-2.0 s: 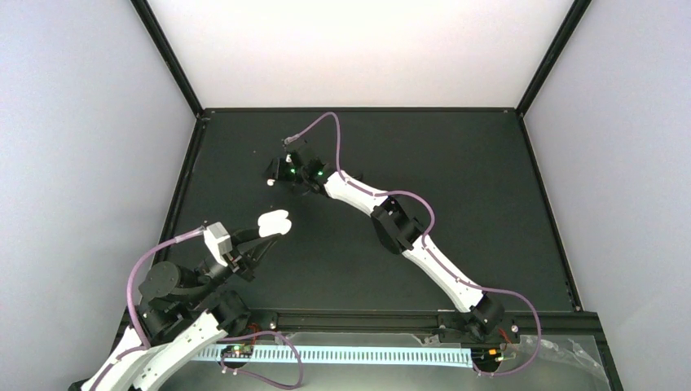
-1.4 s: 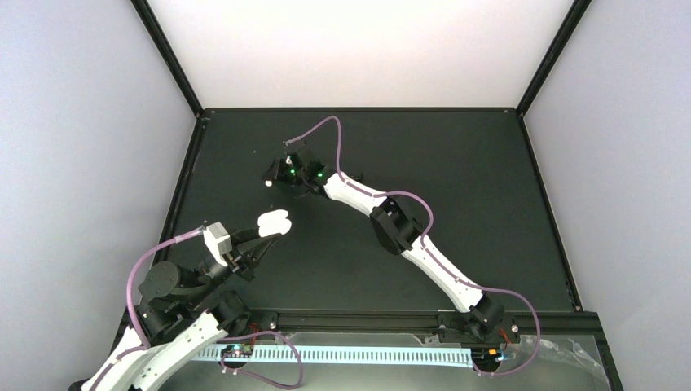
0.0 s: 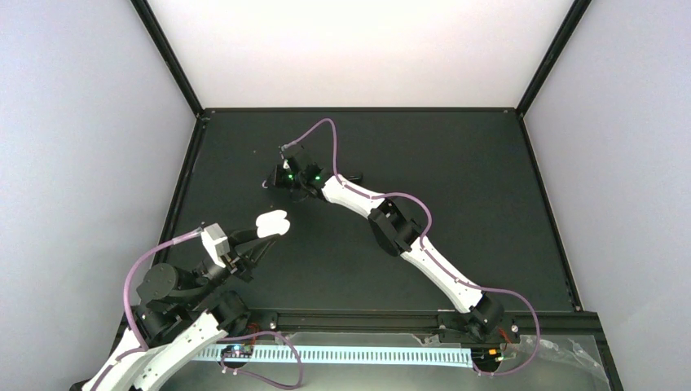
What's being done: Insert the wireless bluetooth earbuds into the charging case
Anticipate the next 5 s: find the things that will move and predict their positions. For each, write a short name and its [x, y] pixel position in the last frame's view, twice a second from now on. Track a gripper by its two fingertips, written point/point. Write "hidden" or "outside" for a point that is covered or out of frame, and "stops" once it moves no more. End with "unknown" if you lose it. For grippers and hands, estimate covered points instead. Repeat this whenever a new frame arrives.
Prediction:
right gripper: [266, 183]/[272, 189] [271, 185]/[277, 192] [262, 173]/[269, 178] [259, 172]/[268, 177] [261, 177]/[271, 181] [264, 178]/[273, 183] [265, 182]/[274, 187] [265, 188]/[274, 192] [263, 192]/[272, 197] [264, 195]/[272, 201] [270, 197]/[275, 203]

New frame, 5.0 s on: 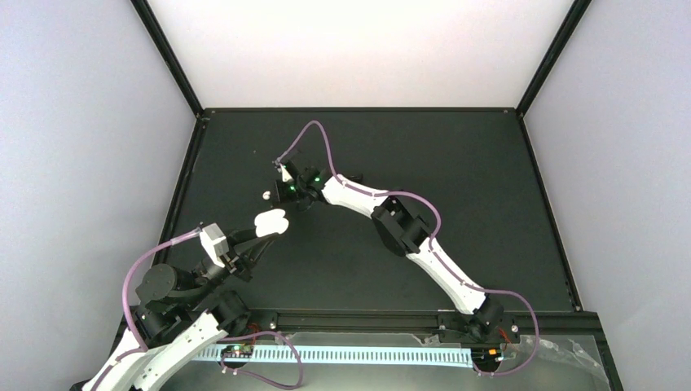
white charging case: [271, 223] [281, 212] [296, 213] [308, 228] [316, 242] [285, 208] [255, 176] [249, 180] stops
left gripper: [268, 228]/[276, 234] [279, 218]/[287, 224] [294, 219]/[301, 226] [303, 232]/[308, 241] [311, 243]/[313, 255] [282, 212]/[288, 219] [254, 183]/[265, 185] [248, 186]/[259, 187] stops
right gripper: [270, 197]/[275, 203] [295, 195]/[300, 201] [316, 195]/[319, 201] [352, 194]/[352, 206] [392, 191]/[388, 212] [356, 193]/[356, 207] [318, 194]/[322, 201] [278, 184]/[281, 191] [266, 181]/[271, 187] [259, 178]/[265, 184] [260, 184]/[267, 190]

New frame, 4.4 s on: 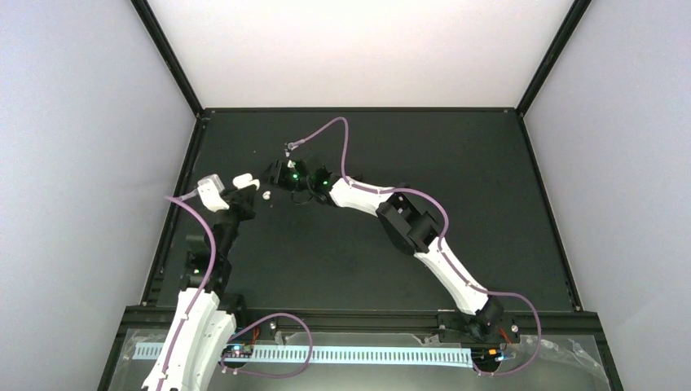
right gripper: [259, 177]/[265, 184] [260, 183]/[267, 189] [261, 188]/[269, 194] [263, 194]/[271, 199] [264, 196]/[273, 201] [266, 198]/[274, 203] stops

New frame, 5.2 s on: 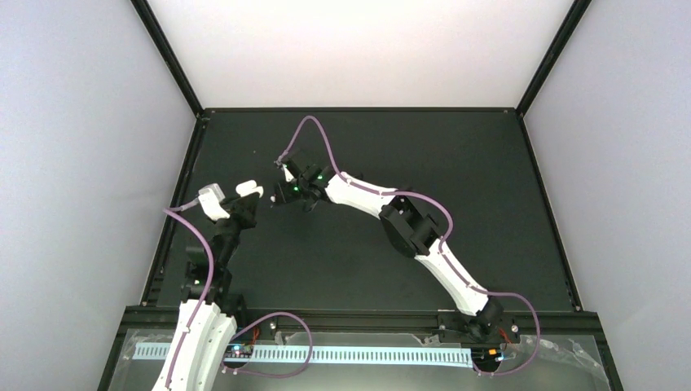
white charging case: [249, 189] [249, 190] [249, 190] [249, 190] [253, 191] [286, 193] [313, 203] [322, 218] [323, 222] stops
left gripper: [248, 194]/[259, 195] [248, 195]/[259, 196] [248, 195]/[259, 197] [248, 195]/[259, 197] [251, 195]/[262, 197] [282, 195]/[291, 201] [309, 202]/[315, 213] [320, 215]/[324, 223] [325, 219]/[328, 226] [326, 220]/[327, 227] [301, 215]/[301, 221]
right gripper: [272, 199]/[278, 205] [267, 198]/[276, 202] [267, 199]/[277, 202] [272, 202]/[280, 207] [298, 202]/[304, 208] [313, 197]/[316, 204] [343, 203]/[347, 210] [368, 218]/[371, 224] [371, 220]/[375, 227] stops

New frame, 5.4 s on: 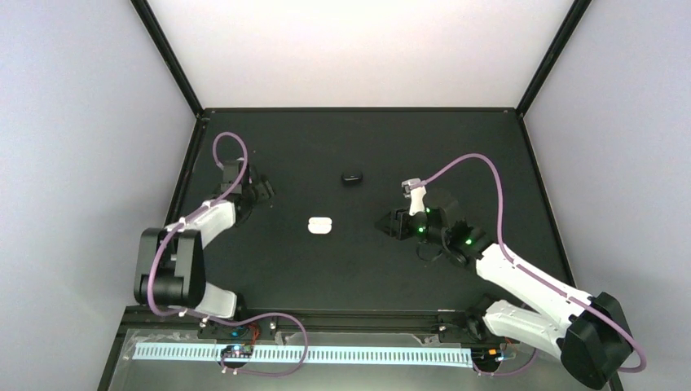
white earbud: hidden [261, 197] [261, 197] [260, 199] [263, 204] [263, 206] [271, 205] [308, 193] [327, 186] stops
left gripper: [272, 190]/[270, 198] [266, 187]/[258, 193] [267, 190]/[256, 197] [267, 192]/[255, 199] [267, 198]/[257, 203] [268, 200]/[257, 207] [272, 201]/[261, 208] [284, 194]/[278, 201] [299, 185]/[296, 191] [311, 190]/[306, 197] [317, 210]/[310, 218]
right gripper: [375, 223]/[378, 229] [375, 223]/[378, 229] [373, 221]/[377, 227] [373, 218]/[376, 225] [371, 217]/[375, 224] [370, 218]/[373, 224] [370, 218]/[373, 225] [374, 217]/[377, 224] [376, 216]/[379, 222] [363, 215]/[366, 222] [341, 216]/[343, 222]

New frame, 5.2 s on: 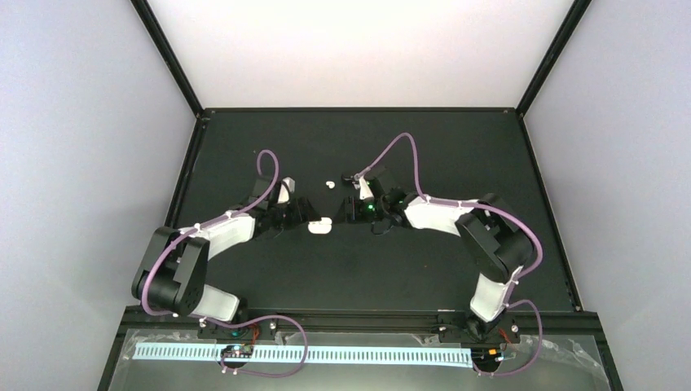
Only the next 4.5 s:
white charging case: [320, 226] [320, 226] [320, 226] [320, 225] [320, 224] [323, 218] [331, 208] [340, 223] [335, 226] [335, 226]
left gripper: [320, 217]/[311, 225] [316, 219]/[314, 225] [309, 219]/[308, 224] [308, 221]/[307, 227] [308, 221]/[306, 227] [309, 222]/[308, 227] [316, 221]/[317, 229] [316, 216]/[324, 236] [328, 221]/[334, 241] [329, 221]/[337, 238]
right gripper: [334, 216]/[336, 223] [330, 214]/[333, 220] [325, 213]/[330, 219] [323, 216]/[329, 221] [323, 217]/[330, 223] [328, 215]/[333, 224] [337, 207]/[343, 216] [346, 221]/[351, 229] stops

